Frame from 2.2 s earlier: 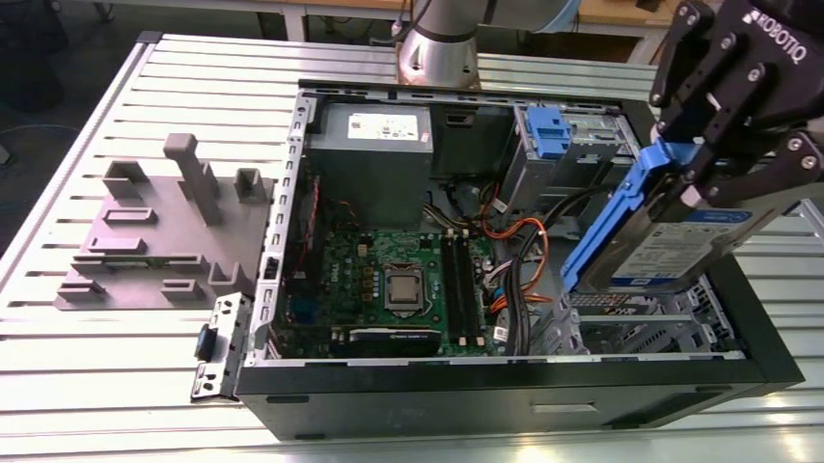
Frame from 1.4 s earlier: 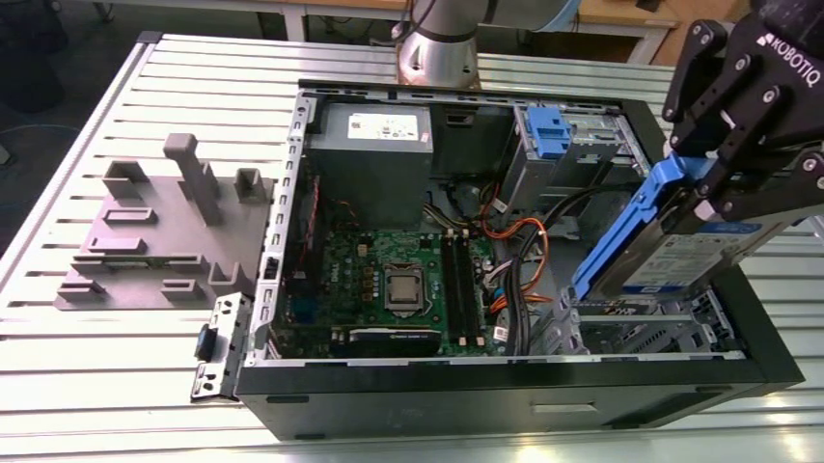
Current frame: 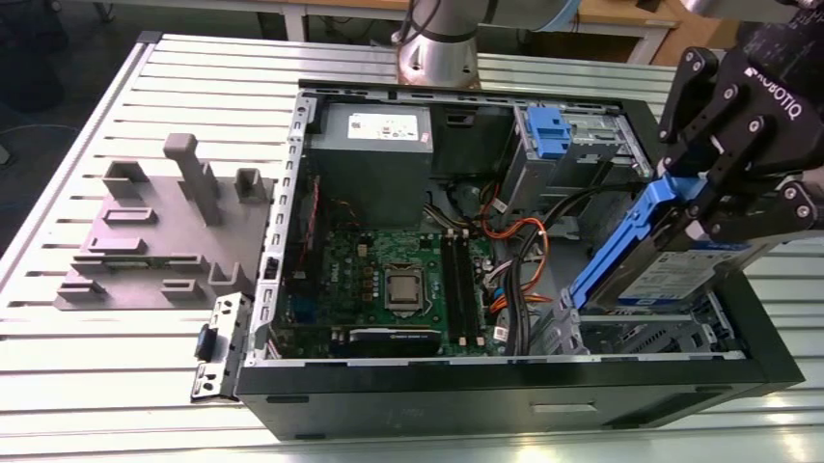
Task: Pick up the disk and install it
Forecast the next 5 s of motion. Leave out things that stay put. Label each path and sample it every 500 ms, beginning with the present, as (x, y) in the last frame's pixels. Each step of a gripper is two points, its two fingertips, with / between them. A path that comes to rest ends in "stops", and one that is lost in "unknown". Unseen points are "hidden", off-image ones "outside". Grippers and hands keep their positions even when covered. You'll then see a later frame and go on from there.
hard disk in blue caddy: (678, 247) (678, 250) (677, 251) (677, 251) (667, 261) (641, 287) (621, 307) stops
gripper: (654, 211)/(668, 243) (651, 215)/(665, 247) (651, 216)/(664, 247) (650, 216)/(664, 247) (650, 216)/(665, 248) (648, 208)/(669, 255) (648, 208)/(669, 255) (648, 208)/(669, 255) (644, 213)/(665, 259) (644, 219)/(660, 258) (647, 230)/(654, 247)

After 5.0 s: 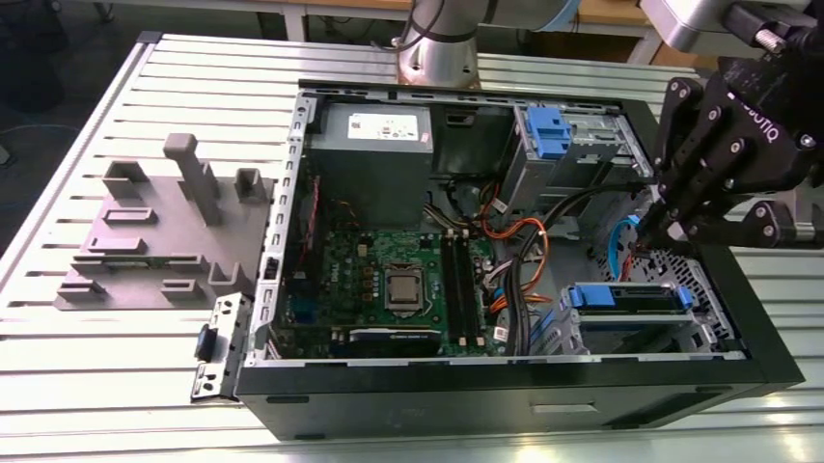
gripper: (647, 230)/(654, 247) (651, 238)/(651, 239) (650, 239)/(650, 239) (650, 239)/(650, 240) (653, 239)/(653, 240) (657, 239)/(657, 240) (657, 239)/(657, 240) (657, 239)/(657, 240) (666, 239)/(666, 240) (674, 239)/(674, 240) (680, 238)/(680, 239)

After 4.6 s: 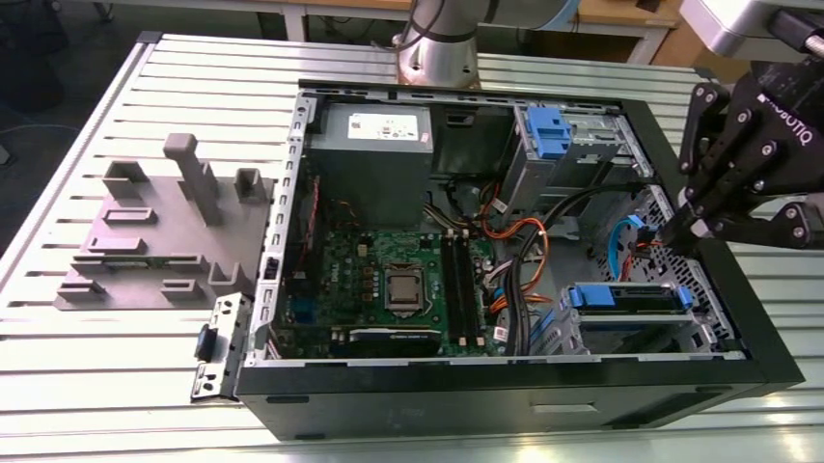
gripper: (675, 239)/(675, 239) (682, 238)/(682, 239) (694, 241)/(695, 242) (699, 248)/(699, 248) (706, 253)/(707, 253) (709, 252)/(710, 253) (706, 251)/(706, 252) (699, 248)/(700, 248) (696, 246)/(696, 247) (693, 247)/(693, 247) (686, 241)/(686, 241)

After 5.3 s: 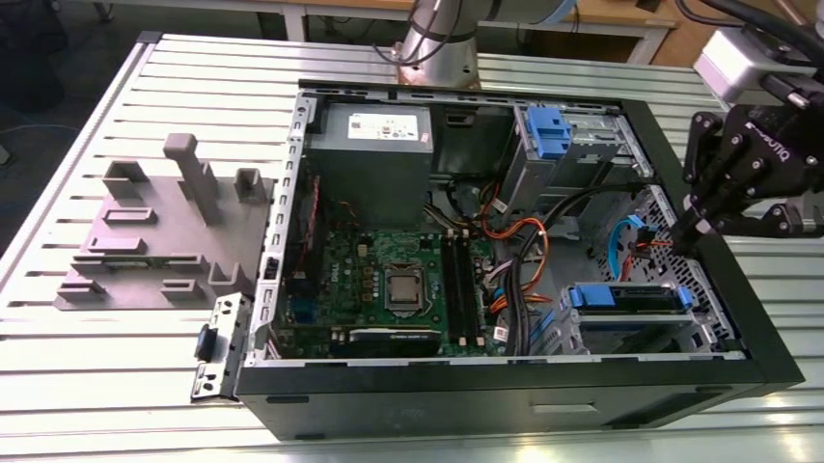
gripper: (682, 237)/(682, 237) (678, 232)/(678, 233) (679, 236)/(679, 237) (679, 235)/(679, 236) (675, 231)/(682, 242) (675, 233)/(684, 246) (674, 235)/(687, 253) (674, 239)/(687, 256) (675, 244)/(684, 256) (677, 247)/(682, 254) (669, 247)/(674, 254)

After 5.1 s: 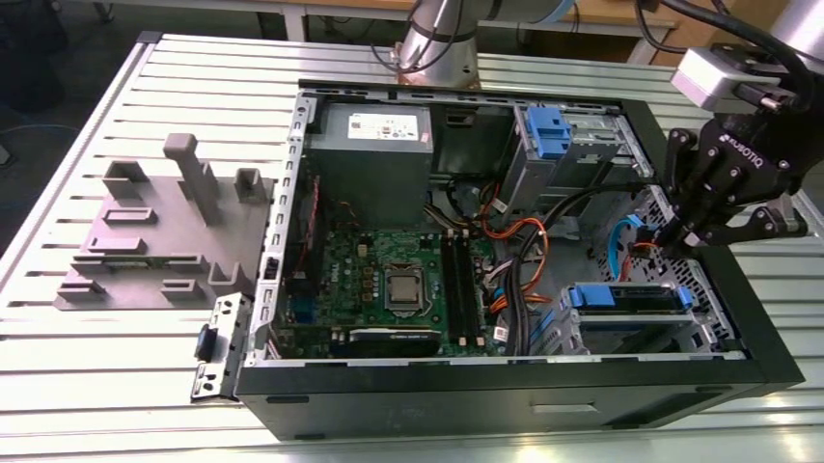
gripper: (668, 248)/(673, 254) (669, 250)/(673, 257) (672, 253)/(677, 260) (667, 255)/(672, 261) (665, 258)/(670, 265) (662, 266)/(667, 273) (660, 273)/(665, 280) (659, 277)/(664, 284) (657, 278)/(662, 285) stops

